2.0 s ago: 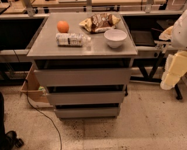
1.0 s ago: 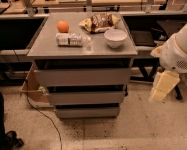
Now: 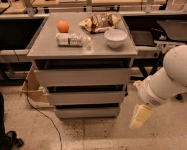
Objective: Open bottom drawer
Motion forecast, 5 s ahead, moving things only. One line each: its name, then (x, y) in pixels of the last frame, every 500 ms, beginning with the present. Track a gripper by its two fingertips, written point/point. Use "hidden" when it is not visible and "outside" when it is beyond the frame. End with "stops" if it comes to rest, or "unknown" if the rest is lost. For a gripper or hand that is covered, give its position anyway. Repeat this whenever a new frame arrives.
robot gripper with yellow fingers: (134, 83)/(134, 127) (130, 92)/(128, 134) (125, 94)/(122, 135) (117, 97)/(113, 135) (110, 99)/(104, 135) (108, 102)/(100, 135) (108, 102)/(100, 135) (103, 106)/(95, 137) (97, 110)/(91, 138) (102, 112)/(95, 138) (103, 111)/(96, 137)

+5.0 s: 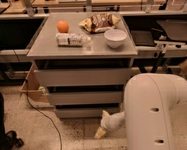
robot gripper with yellow fingers: (103, 111)/(96, 137) (107, 110)/(99, 135) (112, 109)/(104, 132) (114, 107)/(106, 128) (114, 105)/(106, 124) (112, 105)/(105, 122) (112, 108)/(106, 119) (111, 111)/(107, 118) (110, 111)/(107, 120) (115, 112)/(109, 131) (118, 114)/(112, 137)

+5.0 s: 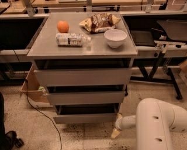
gray wooden drawer: (87, 114) (87, 114) (87, 115) (87, 115) (87, 115) (87, 115) (87, 116) (87, 119) stops
robot gripper with yellow fingers: (118, 114)/(112, 137) (119, 113)/(113, 136) (118, 112)/(113, 135) (117, 110)/(112, 133) (114, 110)/(110, 132) (113, 113)/(110, 128) (113, 116)/(111, 123) (115, 119)/(112, 128) (117, 117)/(113, 132) (119, 114)/(114, 134) (117, 113)/(113, 124)

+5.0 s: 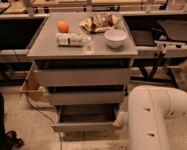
gray wooden drawer: (87, 118) (87, 118) (87, 118) (87, 118) (87, 118) (87, 118) (87, 118) (87, 119) (87, 121) (87, 123) (88, 125)
robot gripper with yellow fingers: (117, 113)/(113, 124) (113, 113)/(112, 118) (108, 112)/(107, 114) (108, 113)/(107, 115) (108, 115)/(107, 118) (107, 116)/(106, 119) (108, 117)/(107, 119) (109, 119)/(108, 122) (110, 122)/(109, 124) (112, 127)/(111, 129) (114, 130)/(113, 132)

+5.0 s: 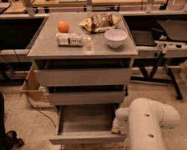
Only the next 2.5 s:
robot gripper with yellow fingers: (114, 130)/(113, 132) (115, 132)/(114, 134) (115, 133)/(114, 135) (115, 131)/(114, 133) (113, 126)/(112, 128) (116, 118)/(115, 120)

